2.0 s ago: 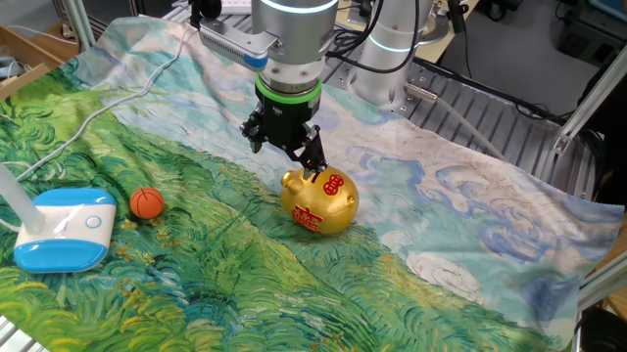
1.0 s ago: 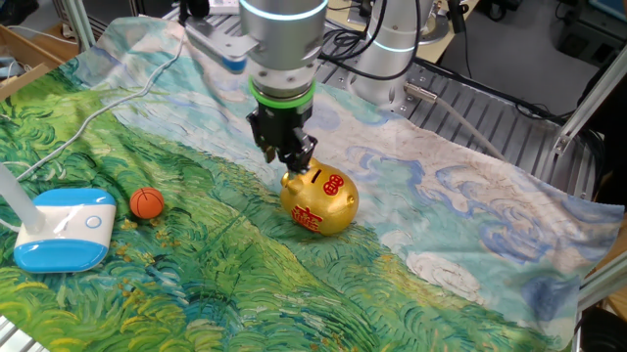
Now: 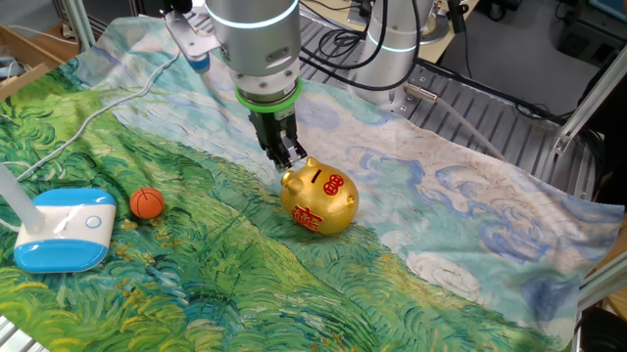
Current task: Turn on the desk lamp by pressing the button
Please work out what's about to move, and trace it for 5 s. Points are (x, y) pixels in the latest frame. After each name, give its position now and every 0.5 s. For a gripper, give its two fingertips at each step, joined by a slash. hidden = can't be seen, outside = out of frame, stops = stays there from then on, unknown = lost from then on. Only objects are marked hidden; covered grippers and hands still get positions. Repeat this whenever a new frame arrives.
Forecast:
black robot gripper: (280, 166)/(286, 173) (275, 168)/(282, 174) (259, 170)/(267, 176) (226, 173)/(234, 178) (212, 173)/(220, 177) (204, 177)/(212, 180) (200, 183)/(208, 186) stops

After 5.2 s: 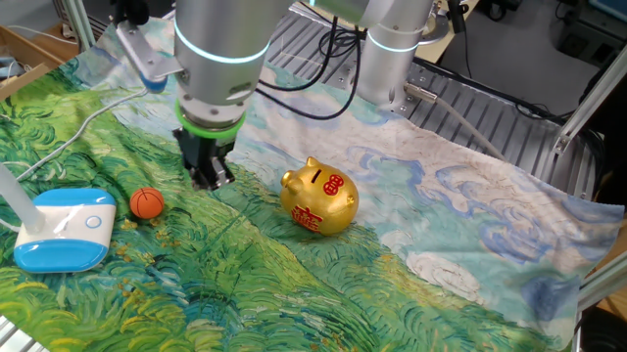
black robot gripper: (197, 187)/(205, 190) (178, 200)/(186, 204) (154, 217)/(162, 221) (136, 224)/(144, 228) (118, 226)/(126, 230) (110, 228)/(118, 232) (103, 229)/(110, 232) (100, 229)/(107, 232) (96, 234)/(103, 236) (93, 238)/(100, 240) (91, 238)/(99, 241)

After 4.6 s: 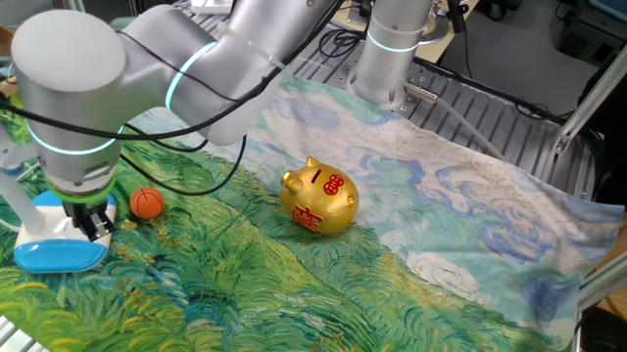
blue and white desk lamp: (57, 225) (57, 225) (57, 226) (50, 240) stops
black robot gripper: (92, 238)/(100, 241) (91, 239)/(99, 242) (86, 234)/(94, 236) (80, 240)/(89, 239) (81, 241)/(90, 240) (81, 241)/(90, 240) (83, 247)/(92, 245) (89, 251)/(98, 249) (93, 257)/(102, 255) (98, 260)/(107, 258) (101, 260)/(109, 258)

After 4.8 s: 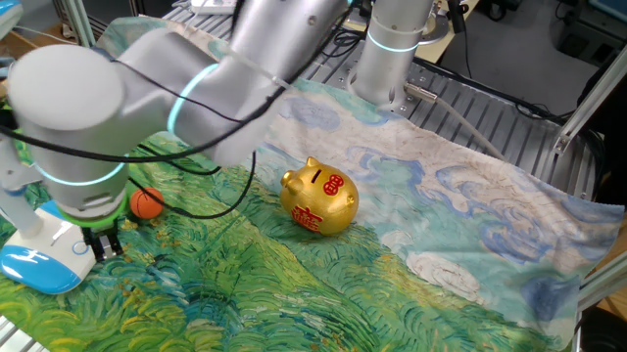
black robot gripper: (101, 259)/(110, 257) (100, 260)/(109, 258) (99, 261)/(108, 259) (97, 262)/(106, 260) (94, 261)/(103, 259) (92, 261)/(101, 259) stops

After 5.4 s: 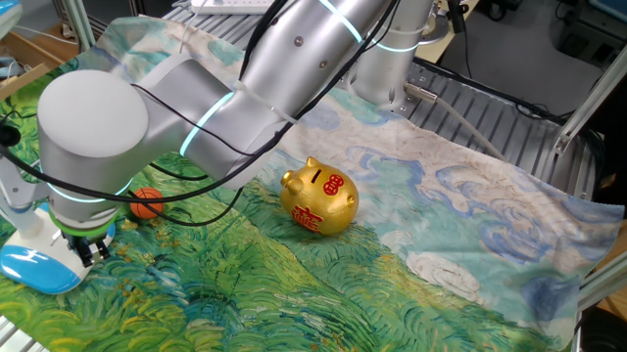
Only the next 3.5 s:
black robot gripper: (88, 262)/(97, 260) (88, 261)/(97, 259) (86, 259)/(95, 257) (81, 259)/(90, 257) (89, 252)/(98, 250) stops

